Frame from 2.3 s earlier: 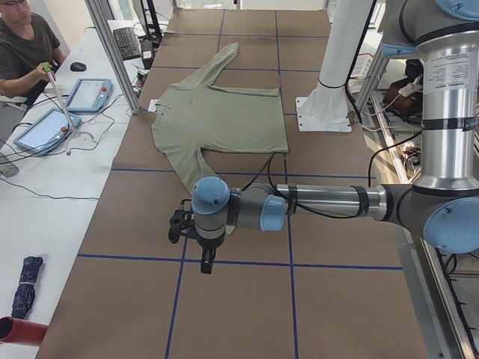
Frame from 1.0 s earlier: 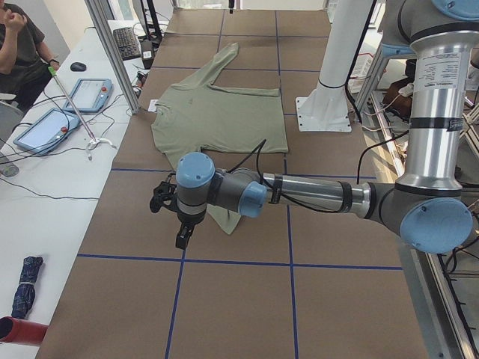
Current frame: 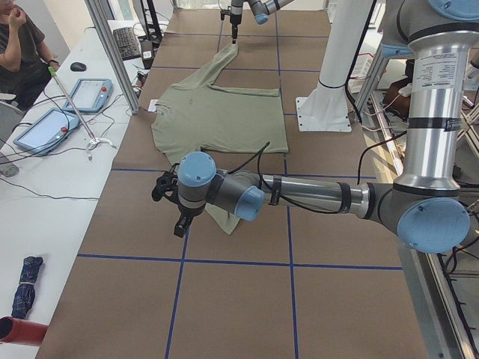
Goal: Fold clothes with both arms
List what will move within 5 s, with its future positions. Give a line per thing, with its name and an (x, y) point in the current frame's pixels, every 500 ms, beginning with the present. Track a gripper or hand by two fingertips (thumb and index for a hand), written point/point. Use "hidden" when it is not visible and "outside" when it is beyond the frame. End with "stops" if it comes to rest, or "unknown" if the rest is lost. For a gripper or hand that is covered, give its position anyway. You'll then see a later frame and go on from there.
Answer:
hand on the left: (15, 10)/(20, 11) (14, 9)/(20, 10) (14, 8)/(19, 9) (13, 7)/(19, 7) (14, 9)/(19, 9) (32, 39)/(36, 41) (48, 67)/(52, 72) (49, 66)/(54, 70) (49, 65)/(55, 68) (45, 59)/(51, 62) (40, 52)/(45, 54)
hand on the right: (54, 66)/(58, 69) (54, 66)/(57, 69) (53, 66)/(57, 69) (53, 66)/(57, 69) (53, 66)/(57, 69) (54, 65)/(56, 69) (54, 63)/(55, 69) (55, 62)/(57, 67) (57, 61)/(59, 65) (52, 55)/(53, 56) (46, 48)/(46, 46)
robot's left gripper: (183, 231)/(195, 208) (182, 230)/(195, 207) (180, 228)/(194, 205) (180, 227)/(193, 204) (179, 226)/(192, 203) (177, 225)/(191, 202) (177, 229)/(191, 206) (179, 235)/(191, 211) (179, 240)/(191, 216) (178, 244)/(191, 221) (180, 239)/(193, 216)
robot's right gripper: (234, 44)/(234, 38) (234, 47)/(233, 42) (234, 48)/(234, 47) (232, 48)/(232, 47) (217, 43)/(217, 42) (200, 51)/(200, 51) (193, 82)/(193, 81) (207, 110)/(207, 110) (211, 121)/(211, 121) (217, 129)/(215, 122) (216, 121)/(214, 112)

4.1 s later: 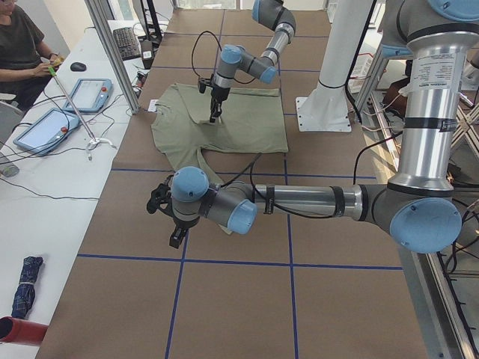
hand on the left: (49, 64)/(55, 68) (44, 57)/(50, 60) (39, 51)/(44, 53) (34, 44)/(38, 45) (29, 36)/(33, 38) (24, 29)/(28, 30) (29, 32)/(34, 33) (41, 44)/(45, 46) (48, 65)/(52, 70) stops
hand on the right: (57, 61)/(59, 64) (51, 53)/(52, 54) (45, 46)/(45, 44) (39, 39)/(38, 35) (34, 32)/(32, 28) (29, 24)/(27, 21) (36, 29)/(34, 26) (49, 41)/(49, 39) (62, 55)/(66, 57) stops
robot's left gripper: (178, 241)/(191, 218) (178, 245)/(191, 221) (183, 236)/(194, 214) (211, 228)/(214, 205) (228, 217)/(225, 197) (231, 227)/(227, 207) (235, 229)/(231, 210) (238, 228)/(234, 209) (239, 229)/(235, 211) (237, 225)/(235, 217) (236, 221)/(236, 221)
robot's right gripper: (212, 123)/(212, 122) (218, 129)/(215, 121) (216, 115)/(215, 106) (217, 81)/(218, 72) (220, 55)/(220, 47) (223, 48)/(222, 41) stops

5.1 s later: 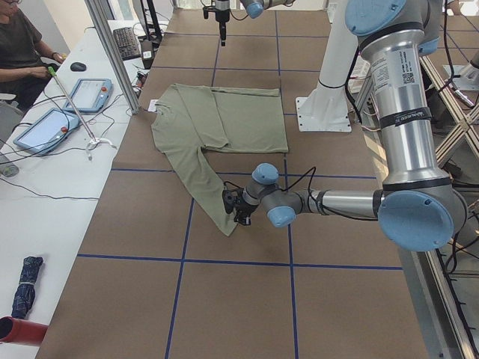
olive green long-sleeve shirt: (215, 129) (215, 128) (214, 127) (215, 125) (217, 121) stops
hand on the left: (46, 68)/(52, 73) (58, 60)/(62, 61) (69, 51)/(73, 50) (70, 49)/(74, 48) (58, 56)/(63, 58) (54, 58)/(59, 61) (53, 59)/(58, 62) (54, 58)/(59, 61) (56, 58)/(61, 60) (58, 57)/(63, 59) (57, 54)/(62, 56)
robot's left gripper: (236, 221)/(236, 220) (237, 218)/(237, 218) (222, 189)/(222, 188) (192, 139)/(192, 138) (182, 88)/(182, 88) (217, 69)/(217, 69) (224, 76)/(224, 76) (235, 79)/(233, 71) (229, 90)/(227, 75) (228, 104)/(229, 89) (233, 115)/(237, 100)
robot's right gripper: (224, 47)/(223, 40) (224, 47)/(223, 40) (225, 45)/(225, 38) (230, 39)/(230, 32) (234, 30)/(234, 24) (235, 26)/(235, 19) (234, 26)/(234, 19) (234, 26)/(234, 19) (234, 29)/(234, 24) (244, 53)/(244, 46) (262, 73)/(261, 66)

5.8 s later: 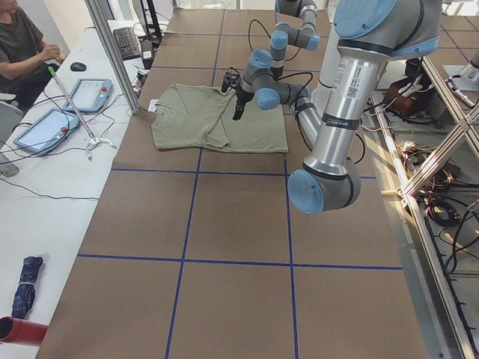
hand on the left: (55, 49)/(60, 51) (56, 53)/(61, 56) (55, 56)/(60, 59) (51, 57)/(57, 61) (47, 58)/(52, 62) (47, 63)/(52, 68) (47, 67)/(53, 71) stops
hand on the right: (60, 58)/(63, 60) (60, 55)/(64, 57) (58, 53)/(62, 54) (54, 51)/(58, 51) (33, 27)/(30, 25) (25, 19)/(21, 16) (24, 19)/(20, 16) (25, 20)/(21, 17) (27, 23)/(24, 20) (30, 25)/(27, 22) (32, 28)/(29, 25)
robot's left gripper: (234, 119)/(238, 104) (235, 119)/(238, 104) (234, 120)/(238, 104) (233, 120)/(237, 104) (233, 119)/(237, 104) (233, 119)/(237, 104) (239, 123)/(240, 107) (260, 135)/(259, 120) (277, 146)/(274, 133) (282, 151)/(279, 140) (284, 153)/(281, 143)
robot's right gripper: (274, 97)/(273, 87) (273, 98)/(272, 89) (274, 98)/(273, 91) (274, 98)/(273, 92) (274, 97)/(273, 93) (274, 95)/(273, 95) (273, 87)/(273, 87) (271, 83)/(271, 83) stops

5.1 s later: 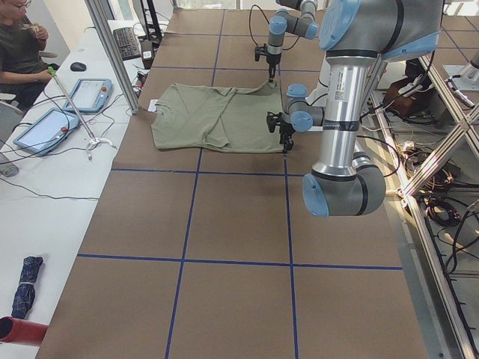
olive green long-sleeve shirt: (220, 118) (220, 118) (219, 117) (226, 115) (232, 113) (233, 115) (233, 116) (225, 117) (219, 118) stops
hand on the left: (47, 70)/(52, 74) (49, 68)/(55, 71) (52, 66)/(57, 69) (51, 68)/(56, 70) (49, 71)/(55, 74) (49, 75)/(54, 78) (50, 78)/(54, 81) (53, 65)/(58, 69) (59, 59)/(65, 62) (69, 64)/(76, 63) (79, 68)/(85, 64)
hand on the right: (33, 28)/(30, 25) (46, 40)/(46, 39) (58, 51)/(62, 52) (55, 55)/(58, 55) (50, 56)/(53, 56) (53, 60)/(56, 61) (55, 63)/(58, 66) stops
robot's left gripper: (284, 153)/(281, 144) (285, 152)/(283, 147) (285, 145)/(285, 144) (289, 136)/(289, 135) (305, 127)/(305, 127) (312, 118)/(312, 118) (282, 112)/(282, 111) (247, 114)/(247, 113) (216, 125)/(215, 124) (199, 138)/(198, 137) (191, 145)/(191, 144)
robot's right gripper: (271, 83)/(271, 83) (271, 83)/(271, 83) (271, 82)/(271, 82) (275, 74)/(275, 74) (284, 65)/(284, 65) (289, 58)/(289, 58) (268, 60)/(268, 60) (234, 58)/(234, 58) (212, 70)/(213, 70) (202, 75)/(203, 75) (198, 75)/(199, 75)

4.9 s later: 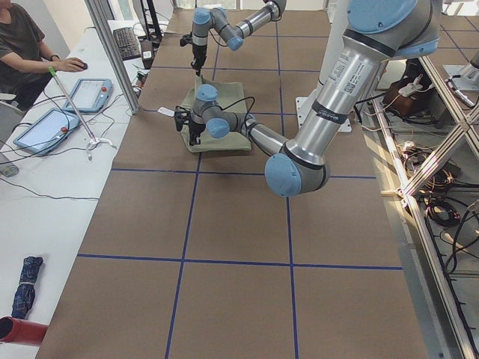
hand on the left: (79, 68)/(85, 64) (79, 68)/(86, 64) (79, 67)/(86, 64) (79, 67)/(86, 64) (79, 67)/(86, 64) (79, 67)/(86, 64) (79, 67)/(85, 64) (78, 67)/(84, 64) (77, 67)/(83, 64) (61, 74)/(66, 74) (49, 79)/(54, 82)
robot's left gripper: (192, 145)/(191, 144) (185, 143)/(184, 142) (183, 142)/(183, 141) (184, 142)/(183, 137) (185, 145)/(182, 130) (186, 141)/(183, 126) (187, 136)/(185, 120) stops
robot's right gripper: (199, 76)/(199, 75) (197, 75)/(197, 75) (196, 76)/(196, 75) (196, 76)/(196, 76) (197, 77)/(204, 71) (230, 82)/(235, 75) (238, 89)/(242, 81) (235, 88)/(237, 83) (235, 89)/(237, 85) (236, 87)/(237, 87) (250, 78)/(250, 78)

